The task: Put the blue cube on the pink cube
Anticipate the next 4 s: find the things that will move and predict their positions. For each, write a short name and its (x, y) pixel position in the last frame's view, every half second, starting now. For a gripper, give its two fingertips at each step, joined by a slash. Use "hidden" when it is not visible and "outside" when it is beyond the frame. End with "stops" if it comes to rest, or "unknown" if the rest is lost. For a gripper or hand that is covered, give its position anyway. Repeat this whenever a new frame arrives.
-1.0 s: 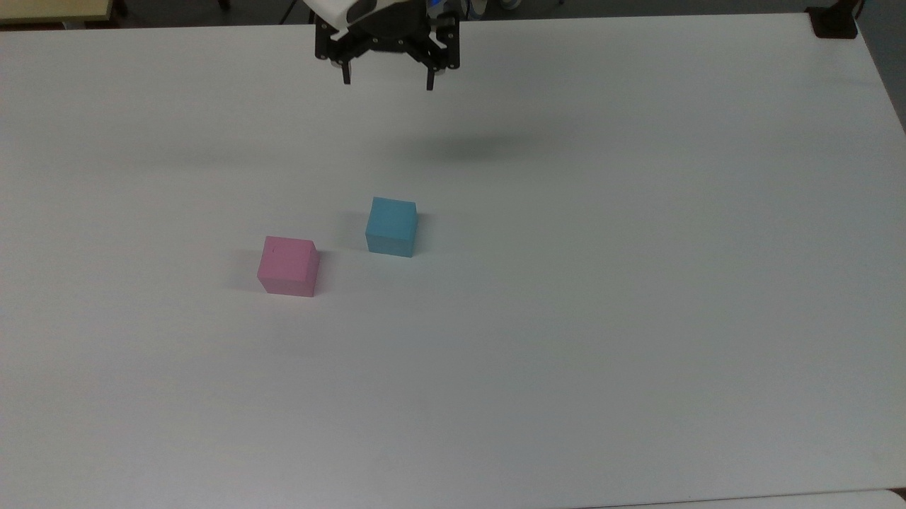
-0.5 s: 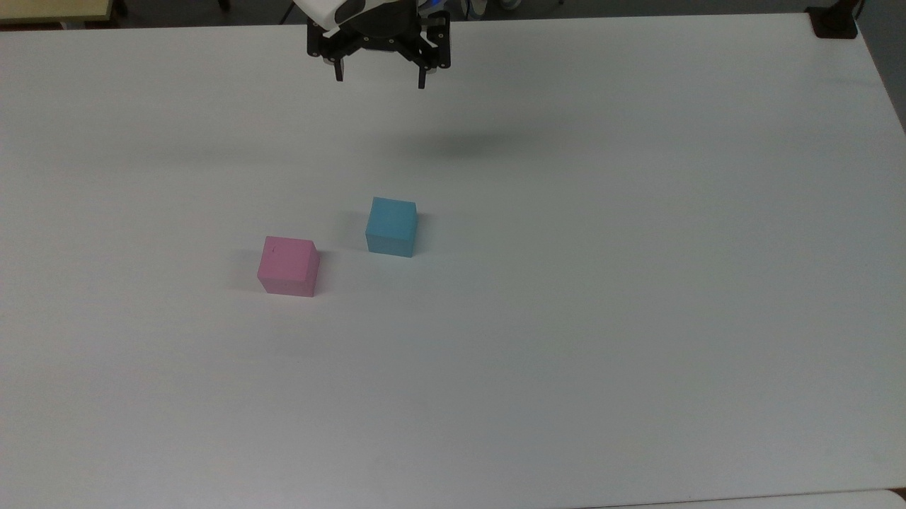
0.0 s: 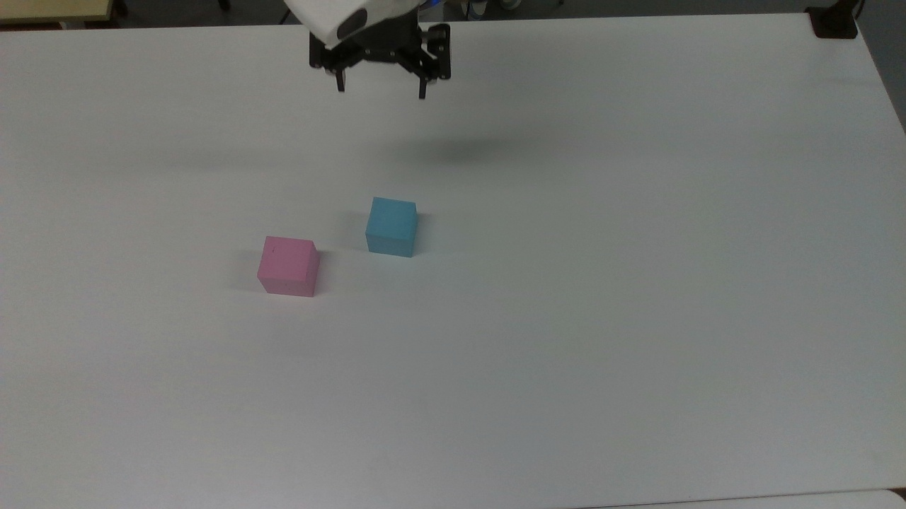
blue cube: (391, 226) (391, 226) (391, 226) (391, 227) (347, 225) (298, 226) (280, 235) (279, 246) (279, 247)
black robot gripper: (341, 92)/(422, 98) (353, 191)/(425, 195) (356, 220)/(425, 225) (366, 224)/(416, 230) (323, 220)/(370, 226) (273, 218)/(322, 225) (252, 226)/(303, 235) (238, 239)/(310, 242) (247, 228)/(327, 235)

